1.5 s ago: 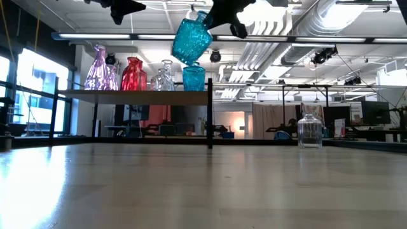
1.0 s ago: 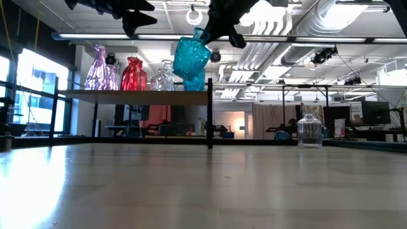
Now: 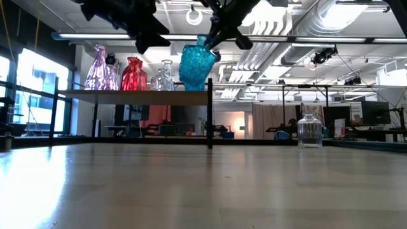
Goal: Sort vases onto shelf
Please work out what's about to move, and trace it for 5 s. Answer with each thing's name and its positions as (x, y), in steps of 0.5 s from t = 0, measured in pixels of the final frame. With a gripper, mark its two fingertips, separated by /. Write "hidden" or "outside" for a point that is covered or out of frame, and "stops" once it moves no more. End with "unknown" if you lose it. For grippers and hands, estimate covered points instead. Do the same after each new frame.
robot's left gripper: (170, 44)/(169, 34) (174, 52)/(174, 43) (174, 52)/(174, 43) (175, 51)/(175, 41) (179, 54)/(180, 44) (185, 68)/(187, 60) (187, 68)/(190, 60) stops
robot's right gripper: (205, 46)/(205, 46) (206, 49)/(207, 49) (207, 50)/(207, 50) (203, 54)/(203, 54) (203, 52)/(203, 53) (202, 51)/(202, 52) (202, 52)/(203, 52) (197, 46)/(199, 49) stops

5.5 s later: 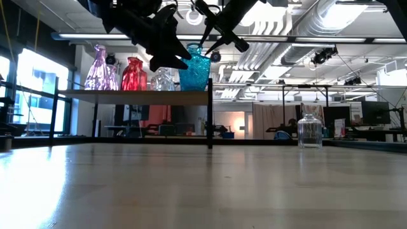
robot's left gripper: (188, 68)/(191, 59) (187, 69)/(190, 62) (185, 70)/(189, 62) (186, 69)/(190, 61) (179, 64)/(182, 55) (177, 66)/(180, 58) (177, 71)/(181, 65) (178, 70)/(181, 64) (178, 70)/(182, 63) (177, 65)/(181, 58) (168, 32)/(170, 22)
robot's right gripper: (198, 49)/(203, 54) (199, 49)/(204, 54) (200, 44)/(205, 49) (211, 49)/(217, 54) (210, 64)/(216, 67) (208, 63)/(214, 67) (204, 62)/(210, 66) (203, 61)/(209, 65) (203, 62)/(209, 66) (203, 62)/(209, 65) (205, 59)/(210, 63)

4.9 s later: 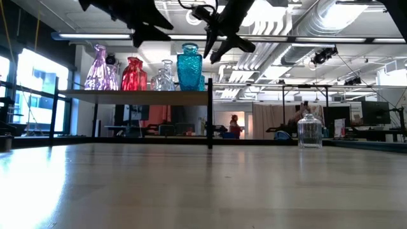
robot's left gripper: (171, 40)/(173, 30) (152, 16)/(152, 5) (149, 36)/(151, 29) (160, 44)/(163, 39) (158, 46)/(162, 41) (165, 38)/(169, 32) (173, 48)/(178, 41) (182, 48)/(187, 39) (184, 58)/(189, 49) (185, 67)/(192, 58) (186, 68)/(192, 59)
robot's right gripper: (204, 59)/(210, 63) (213, 44)/(218, 49) (208, 26)/(212, 31) (199, 11)/(202, 17) outside/(201, 3) outside/(198, 4) (197, 15)/(199, 21) (198, 19)/(200, 25) stops

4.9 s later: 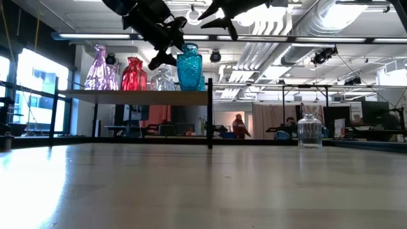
robot's left gripper: (186, 68)/(192, 59) (187, 67)/(193, 58) (187, 67)/(194, 58) (186, 55)/(192, 46) (178, 30)/(182, 20) (168, 4)/outside outside outside outside outside outside
robot's right gripper: (198, 20)/(200, 25) (198, 20)/(200, 25) (198, 21)/(201, 27) (204, 24)/(206, 29) (218, 26)/(221, 31) (266, 55)/(271, 57) (281, 61)/(286, 62) (300, 92)/(306, 93) (309, 107)/(316, 107) (308, 112)/(314, 113) (310, 120)/(316, 119)

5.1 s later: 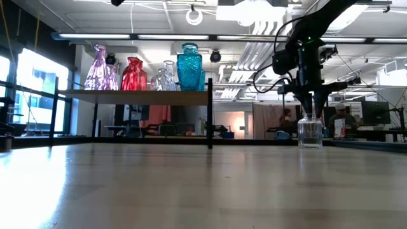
clear ribbed bottle vase: (310, 132) (300, 111) (291, 90) (281, 69) (259, 39) (226, 14) (212, 4) (211, 2) (222, 5) (230, 7) (229, 6)
robot's left gripper: outside outside (149, 1)/outside outside outside outside outside outside outside outside outside
robot's right gripper: (310, 120)/(316, 120) (316, 118)/(316, 118) (311, 94)/(311, 94) (287, 58)/(287, 58) (273, 29)/(273, 29) (239, 0)/(239, 0) outside outside outside outside outside

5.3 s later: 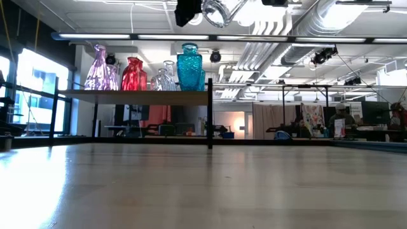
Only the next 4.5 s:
clear ribbed bottle vase: (225, 4) (239, 23) (257, 21) (270, 37) (279, 79) (288, 120) (293, 137) (296, 137) stops
robot's left gripper: (216, 7)/outside (229, 45)/(237, 12) (245, 37)/(252, 3) outside outside outside outside outside outside outside
robot's right gripper: outside (237, 9)/(237, 9) (237, 6)/(237, 6) (241, 3)/(241, 3) outside (275, 11)/(275, 11) (270, 15)/(273, 23) (272, 48)/(281, 54) (277, 59)/(289, 65) (286, 94)/(300, 97)

